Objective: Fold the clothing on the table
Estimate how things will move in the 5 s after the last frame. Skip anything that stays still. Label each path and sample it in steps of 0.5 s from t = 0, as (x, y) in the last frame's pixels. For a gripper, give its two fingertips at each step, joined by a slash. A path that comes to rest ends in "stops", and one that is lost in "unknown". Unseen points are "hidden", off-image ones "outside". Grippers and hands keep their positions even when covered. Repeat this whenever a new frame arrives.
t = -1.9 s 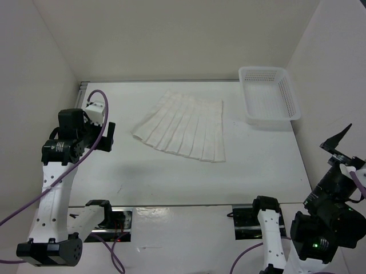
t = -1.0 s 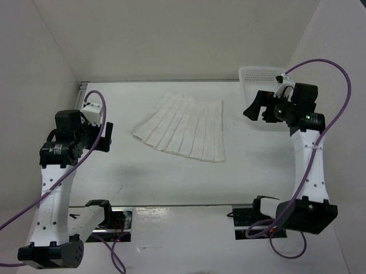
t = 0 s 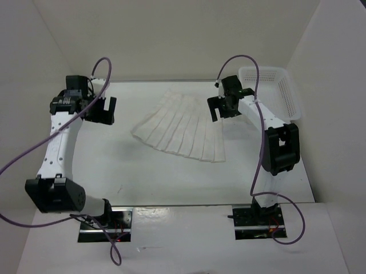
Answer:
white pleated skirt: (184, 128) (184, 128) (184, 128) (184, 128) (184, 128) (185, 128) (180, 134) stops
robot's left gripper: (93, 117)/(113, 121) (127, 108)/(141, 112) (148, 108)/(161, 113) (166, 122)/(178, 130) (163, 117)/(176, 124) (164, 122)/(177, 128) (155, 134)/(169, 139) (160, 116)/(175, 122) (142, 115)/(156, 117) (144, 100)/(157, 103) (142, 103)/(153, 106)
robot's right gripper: (213, 120)/(230, 116) (215, 110)/(229, 106) (216, 112)/(230, 108) (224, 110)/(242, 105) (228, 112)/(247, 108) (230, 112)/(249, 106) (230, 112)/(248, 106) (227, 109)/(246, 104) (219, 107)/(232, 104) (216, 108)/(225, 105) (212, 106)/(221, 103)

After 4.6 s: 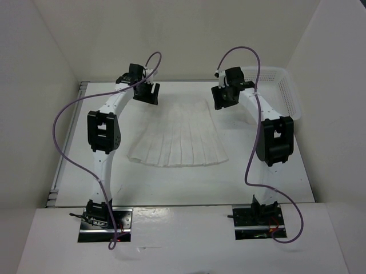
robot's right gripper: (215, 108)/(224, 106) (210, 106)/(219, 103) (206, 104)/(216, 100) (205, 104)/(214, 101) (203, 103)/(213, 100) (202, 106)/(212, 103) (202, 106)/(211, 103) (202, 107)/(211, 104) (201, 105)/(210, 101) (200, 104)/(209, 100) (197, 102)/(206, 99)

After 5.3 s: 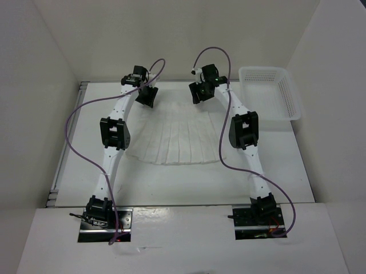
white pleated skirt: (176, 134) (176, 134) (176, 134) (176, 134) (176, 134) (176, 133) (176, 132) (176, 126) (179, 132) (183, 152) (187, 170)
robot's left gripper: (144, 104)/(152, 107) (144, 103)/(152, 106) (144, 103)/(152, 106) (145, 104)/(152, 106) (146, 104)/(151, 106) (148, 104)/(151, 105) (151, 105)/(151, 105) (148, 95)/(148, 95) (147, 108)/(147, 108) (145, 129)/(146, 129) (133, 141)/(135, 147)
robot's right gripper: (194, 103)/(202, 99) (194, 105)/(202, 101) (195, 103)/(204, 100) (198, 103)/(207, 99) (198, 104)/(207, 100) (202, 104)/(203, 103) (202, 103)/(202, 103) (204, 94)/(204, 94) (207, 96)/(207, 96) (209, 119)/(209, 119) (215, 154)/(217, 147)

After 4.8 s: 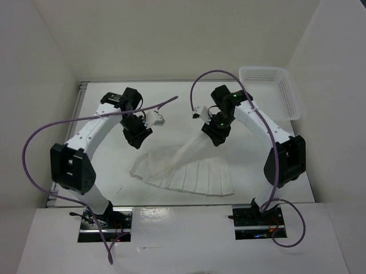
robot's left gripper: (136, 143)/(139, 148) (120, 132)/(126, 139) (88, 125)/(109, 134) (71, 136)/(95, 139) (72, 137)/(96, 139) (74, 136)/(97, 139) (76, 136)/(99, 139) (79, 135)/(101, 138) stops
robot's right gripper: (215, 146)/(217, 140) (212, 171)/(214, 159) (200, 149)/(205, 135) (195, 149)/(197, 140) (197, 142)/(200, 131) (196, 150)/(198, 137) (199, 158)/(199, 146) (200, 174)/(196, 159) (213, 199)/(208, 182) (201, 169)/(201, 151) (199, 157)/(199, 141)

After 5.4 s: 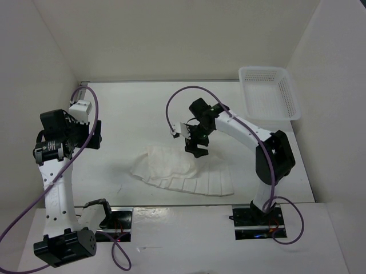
robot's left gripper: (79, 134)/(101, 138) (79, 134)/(101, 138) (81, 134)/(103, 138) (82, 133)/(104, 137) (82, 132)/(104, 137) (82, 133)/(103, 137) (82, 134)/(103, 138) (82, 134)/(103, 138) (75, 134)/(98, 137) (68, 137)/(92, 138) (67, 139)/(91, 139)
robot's right gripper: (196, 157)/(194, 142) (206, 171)/(202, 158) (215, 185)/(210, 170) (217, 193)/(213, 178) (206, 177)/(202, 159) (201, 183)/(198, 168) (209, 187)/(205, 173) (217, 195)/(213, 182) (197, 169)/(196, 151) (188, 174)/(192, 158) (185, 180)/(188, 164)

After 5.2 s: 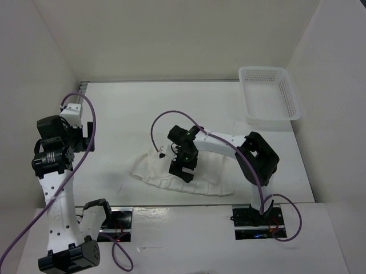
white pleated skirt: (185, 171) (183, 162) (182, 152) (176, 142) (175, 135) stops
robot's left gripper: (67, 139)/(91, 139) (66, 139)/(90, 140) (65, 139)/(89, 140) (63, 138)/(88, 138) (65, 137)/(90, 138) (85, 124)/(105, 128) (125, 133)/(137, 135) (132, 136)/(143, 136) (135, 132)/(146, 132) (140, 132)/(145, 132) (141, 132)/(144, 132)
robot's right gripper: (187, 182)/(190, 166) (190, 175)/(193, 159) (191, 161)/(192, 143) (182, 150)/(182, 132) (183, 142)/(185, 125) (187, 118)/(195, 100) (217, 130)/(230, 117) (219, 128)/(232, 115) (218, 129)/(231, 116) (216, 132)/(230, 120) (211, 124)/(224, 117)

